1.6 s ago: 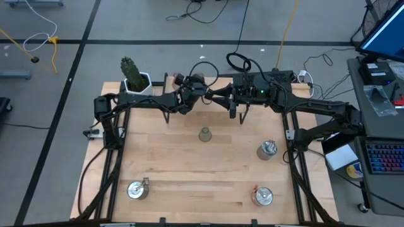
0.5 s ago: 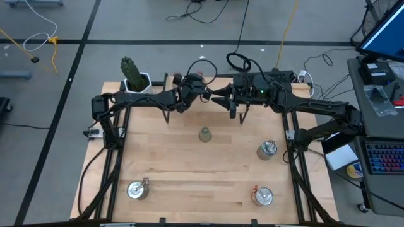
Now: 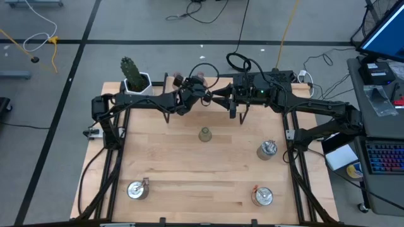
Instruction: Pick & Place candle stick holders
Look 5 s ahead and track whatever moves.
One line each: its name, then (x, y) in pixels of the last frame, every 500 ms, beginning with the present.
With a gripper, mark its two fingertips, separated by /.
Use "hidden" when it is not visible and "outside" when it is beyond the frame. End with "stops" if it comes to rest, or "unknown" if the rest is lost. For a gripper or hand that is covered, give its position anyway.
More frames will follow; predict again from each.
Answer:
robot's left gripper: (196, 76)/(202, 79) (194, 76)/(200, 80) (192, 81)/(199, 84) (193, 70)/(200, 74) (183, 63)/(190, 67) (166, 61)/(172, 65) (161, 62)/(167, 66) (157, 60)/(163, 65) stops
robot's right gripper: (212, 97)/(213, 92) (212, 97)/(213, 92) (212, 97)/(213, 92) (215, 92)/(217, 87) (216, 77)/(220, 73) (207, 71)/(210, 69) (201, 68)/(205, 65) (203, 66)/(208, 64) (205, 68)/(209, 66) (202, 70)/(207, 68) (200, 71)/(205, 70)

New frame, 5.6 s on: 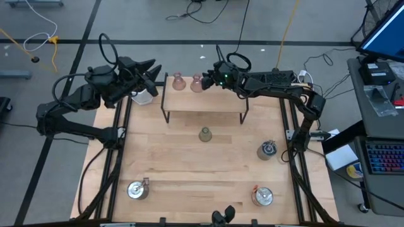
robot's left gripper: (156, 59)/(162, 64) (154, 58)/(160, 63) (154, 58)/(160, 63) (154, 58)/(160, 63) (154, 58)/(160, 63) (153, 58)/(159, 63) (160, 68)/(165, 74) (181, 91)/(184, 98) (208, 117)/(212, 124) (211, 125)/(215, 131) (203, 123)/(209, 126)
robot's right gripper: (203, 72)/(207, 70) (201, 81)/(206, 78) (199, 78)/(203, 75) (199, 77)/(203, 75) (197, 78)/(202, 76) (198, 77)/(202, 75) (209, 99)/(212, 94) (238, 100)/(242, 95) (253, 111)/(255, 106) (260, 112)/(262, 106) (261, 113)/(262, 108)

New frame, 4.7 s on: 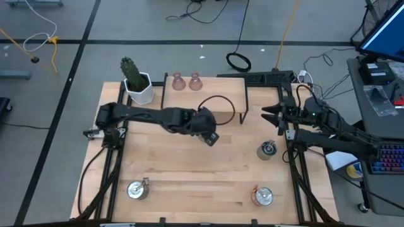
green glass candle holder: (205, 134) (205, 134) (205, 134) (206, 133) (207, 131) (207, 131) (206, 132) (203, 130) (198, 125) (194, 120) (187, 101)
robot's left gripper: (206, 124)/(211, 129) (201, 125)/(207, 128) (199, 126)/(206, 128) (201, 129)/(207, 131) (201, 128)/(207, 130) (200, 124)/(207, 125) (201, 127)/(207, 128) (202, 130)/(204, 130) (202, 139)/(203, 139) (191, 117)/(193, 117) (180, 95)/(181, 95)

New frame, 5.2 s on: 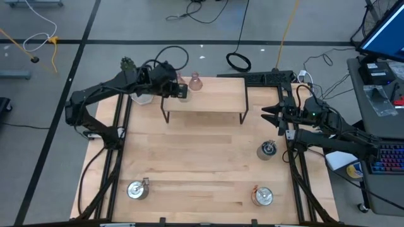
robot's left gripper: (179, 91)/(180, 91) (181, 92)/(183, 92) (184, 93)/(185, 93) (184, 91)/(185, 91) (183, 91)/(186, 91) (184, 88)/(188, 89) (183, 86)/(186, 87) (180, 96)/(183, 97) (165, 146)/(168, 147) (140, 178)/(144, 179) (126, 182)/(130, 182)

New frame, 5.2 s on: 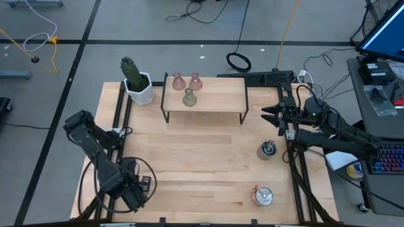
gray jar with metal lid: (138, 190) (138, 190) hidden hidden (141, 186) (145, 184) (148, 182) (151, 180) (154, 178) (162, 174) (172, 171)
robot's left gripper: (125, 180)/(129, 180) (127, 177)/(132, 178) (123, 181)/(134, 182) (127, 179)/(135, 181) (133, 179)/(137, 180) (137, 181)/(137, 181) (139, 178)/(139, 178) (142, 175)/(142, 175) (142, 174)/(142, 174) (150, 168)/(150, 168) (163, 165)/(163, 165)
robot's right gripper: (261, 114)/(262, 109) (261, 114)/(262, 109) (261, 114)/(262, 109) (261, 114)/(262, 109) (261, 114)/(262, 109) (261, 113)/(262, 108) (261, 113)/(262, 108) (261, 112)/(262, 107) (261, 112)/(262, 107) (253, 119)/(251, 114) (246, 140)/(242, 135)

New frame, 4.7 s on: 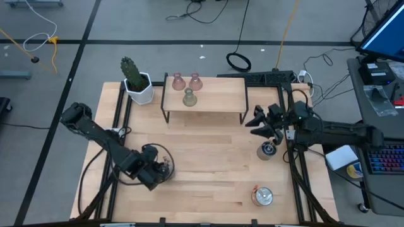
gray jar with metal lid: (165, 172) (177, 170) (180, 167) (187, 160) (190, 158) (192, 157) (193, 157) (199, 154) (204, 149) (205, 146) (205, 145)
robot's left gripper: (155, 166)/(155, 166) (168, 165)/(168, 165) (171, 162)/(171, 162) (177, 154)/(177, 154) (180, 151)/(180, 151) (181, 151)/(181, 151) (183, 151)/(183, 151) (187, 149)/(187, 149) (193, 142)/(193, 142) stops
robot's right gripper: (251, 130)/(247, 124) (242, 146)/(239, 140) (223, 151)/(219, 138) (212, 158)/(208, 141) (211, 156)/(208, 140) (212, 159)/(208, 142) (213, 163)/(208, 144) (211, 159)/(209, 141) (209, 151)/(208, 134) (203, 152)/(203, 136) (200, 151)/(200, 134)

